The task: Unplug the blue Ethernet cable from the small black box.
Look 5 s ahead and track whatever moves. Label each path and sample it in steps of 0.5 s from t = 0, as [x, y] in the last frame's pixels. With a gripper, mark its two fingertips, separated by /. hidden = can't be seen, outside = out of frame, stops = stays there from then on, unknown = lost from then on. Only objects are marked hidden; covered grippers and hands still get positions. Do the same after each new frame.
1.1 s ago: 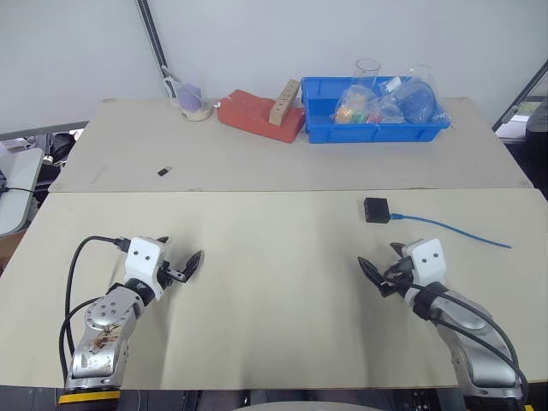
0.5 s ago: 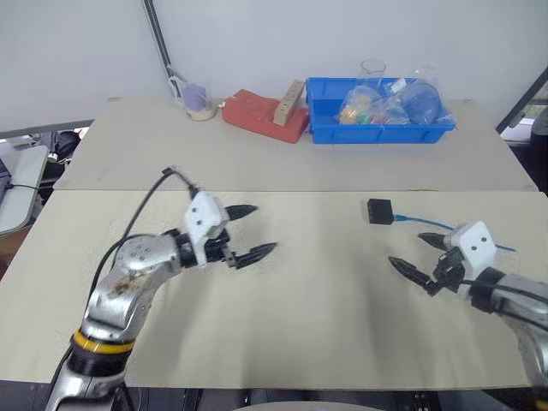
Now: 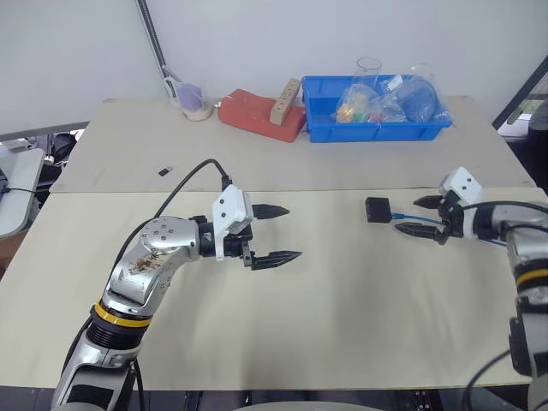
small black box: [378, 210] [375, 207] [368, 203] [326, 194] [287, 183] [277, 188] [280, 191] [283, 194] [285, 196] [289, 198] [283, 202]
blue Ethernet cable: [452, 228] [445, 233] [434, 238] [393, 212] [362, 194] [353, 197] [353, 202] [353, 207] [354, 211] [359, 215] [370, 228]
left gripper: [290, 212]/[302, 253] [282, 208]/[296, 248] [272, 205]/[289, 242] [258, 191]/[276, 216] [269, 182]/[285, 203] [282, 182]/[288, 193] [285, 184]/[290, 197] [288, 187]/[292, 201] [290, 190]/[294, 203] [293, 193]/[296, 206] [287, 197]/[291, 210]
right gripper: [394, 226]/[413, 202] [388, 221]/[400, 204] [386, 218]/[391, 209] [348, 200]/[349, 199] [314, 180]/[314, 187] [305, 183]/[305, 190] [306, 195]/[307, 190] [306, 206]/[309, 191] [305, 213]/[308, 192] [304, 211]/[306, 200] [310, 215]/[311, 209]

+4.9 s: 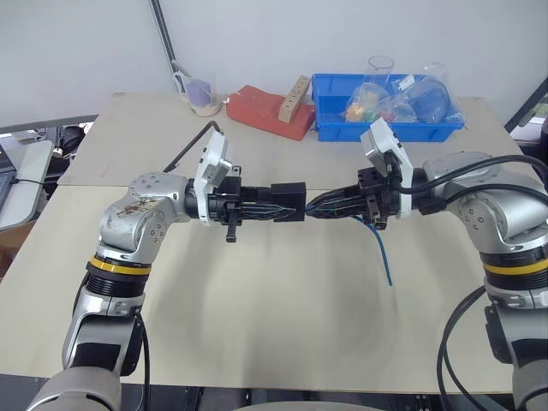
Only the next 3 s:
small black box: [289, 201] [260, 204] [229, 210] [195, 206] [168, 208] [181, 213] [181, 213]
blue Ethernet cable: [366, 225] [386, 240] [379, 244] [378, 254] [378, 263] stops
left gripper: [293, 196]/[296, 210] [265, 199]/[270, 212] [232, 203]/[238, 216] [197, 200]/[205, 210] [169, 201]/[178, 209] [179, 208]/[193, 215] [154, 233]/[185, 246]
right gripper: [305, 212]/[307, 205] [329, 226]/[330, 221] [311, 221]/[316, 204] [297, 223]/[304, 191] [281, 223]/[292, 179] [284, 215]/[300, 176] [305, 229]/[321, 193]

